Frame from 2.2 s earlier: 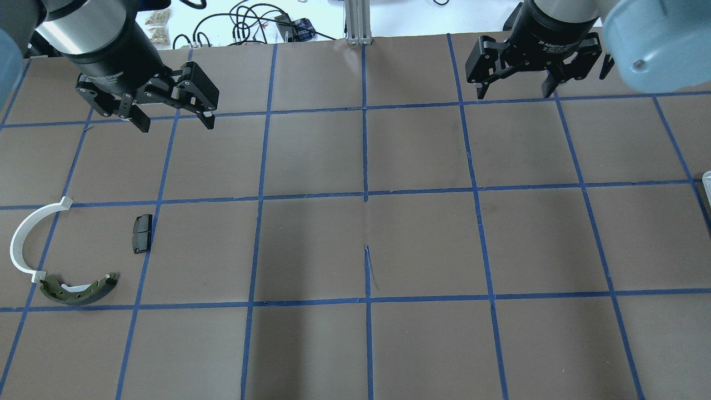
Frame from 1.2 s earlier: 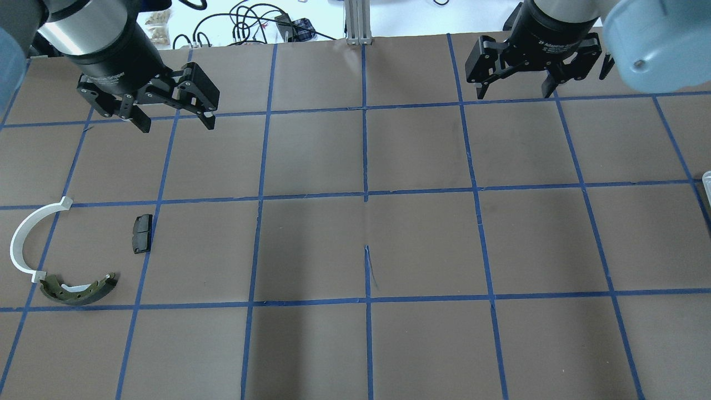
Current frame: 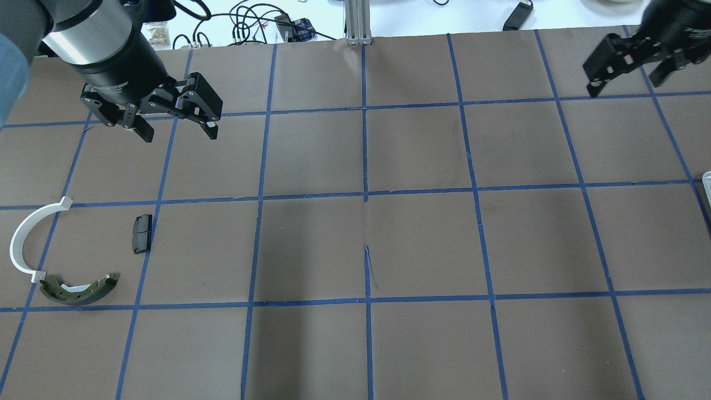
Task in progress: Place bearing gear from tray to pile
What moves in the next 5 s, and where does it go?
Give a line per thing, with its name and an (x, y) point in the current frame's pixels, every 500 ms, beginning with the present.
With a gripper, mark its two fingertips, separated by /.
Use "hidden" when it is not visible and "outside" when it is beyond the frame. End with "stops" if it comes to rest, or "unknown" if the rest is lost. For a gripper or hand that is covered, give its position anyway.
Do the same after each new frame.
robot's left gripper: (157, 139)/(216, 137) (147, 147)/(207, 147) stops
robot's right gripper: (595, 91)/(654, 82) outside outside outside outside outside outside outside (686, 162)/(698, 158) (531, 156)/(544, 156) (400, 180)/(411, 180)

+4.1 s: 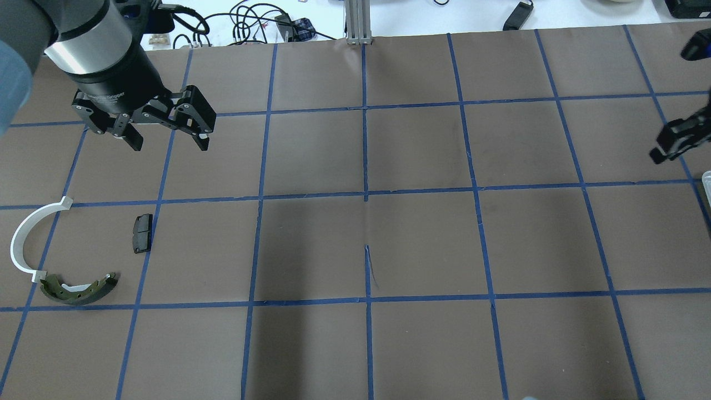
robot's left gripper: (146, 150)/(207, 149) (146, 150)/(207, 149) (146, 150)/(206, 150) (146, 151)/(207, 151) (147, 153)/(207, 153) (186, 155)/(241, 154) (285, 177)/(332, 176) (327, 212)/(367, 212) (333, 221)/(371, 221) (342, 220)/(373, 219) (346, 218)/(373, 217)
robot's right gripper: (663, 159)/(675, 156) (505, 157)/(518, 158) (387, 186)/(398, 187) (358, 210)/(369, 210) (366, 184)/(402, 185) (472, 143)/(524, 143) (614, 153)/(667, 135) outside outside outside outside

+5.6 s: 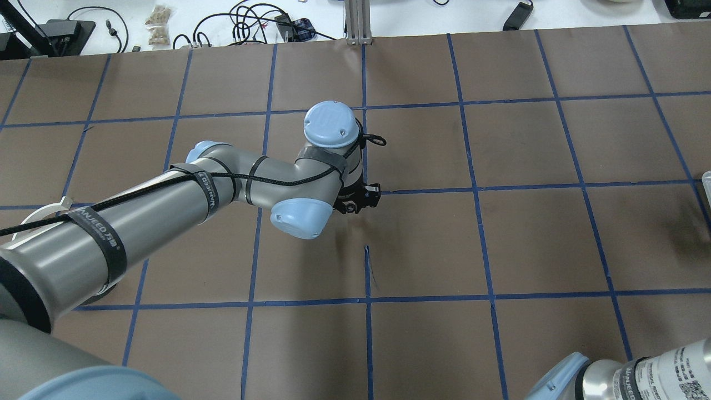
small black bearing gear: (349, 208) (243, 190) (142, 203) (132, 211) (122, 219) (113, 227) (113, 227) (113, 227) hidden hidden hidden
robot's left gripper: (345, 214)/(358, 214) (240, 193)/(253, 194) (136, 206)/(148, 208) (109, 221)/(121, 223) (98, 214)/(126, 218) (122, 198)/(151, 203) (188, 187)/(223, 187) (261, 191)/(298, 185) (326, 215)/(364, 209) (337, 215)/(373, 210) (337, 206)/(371, 202)
robot's right gripper: outside outside outside (613, 187)/(619, 184) (482, 178)/(489, 177) (379, 192)/(385, 192) (359, 203)/(373, 203) (375, 149)/(418, 154) (460, 83)/(515, 90) (488, 114)/(548, 118) (492, 120)/(550, 123)

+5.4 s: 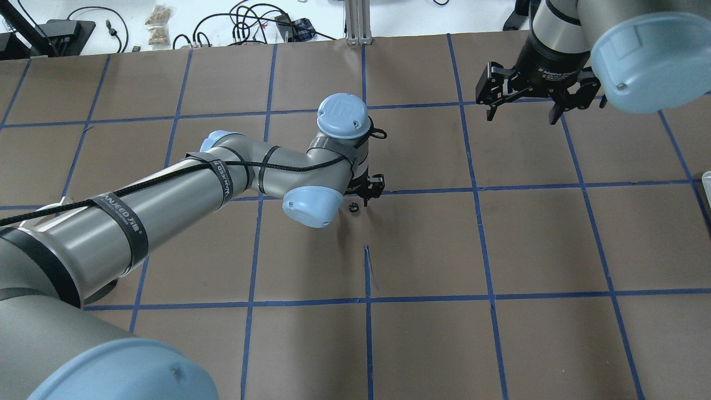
small black bearing gear: (353, 208) (351, 206) (332, 196) (214, 177) (114, 191) (88, 212) (94, 222) (100, 225) stops
robot's left gripper: (340, 208)/(367, 206) (346, 210)/(361, 209) (330, 199)/(340, 199) (215, 176)/(226, 178) (98, 194)/(107, 196) (82, 211)/(90, 213) (93, 223)/(101, 225) (98, 224)/(106, 227) (94, 222)/(112, 227) (93, 209)/(117, 215) (123, 174)/(154, 179)

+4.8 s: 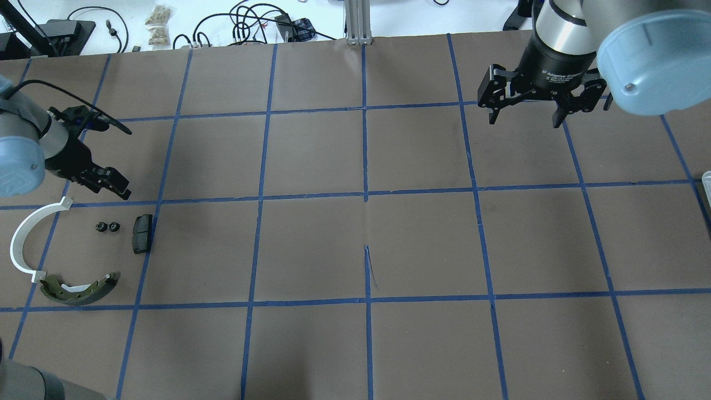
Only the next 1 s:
robot's left gripper: (107, 189)/(133, 195) (141, 152)/(181, 155) (171, 134)/(226, 131)

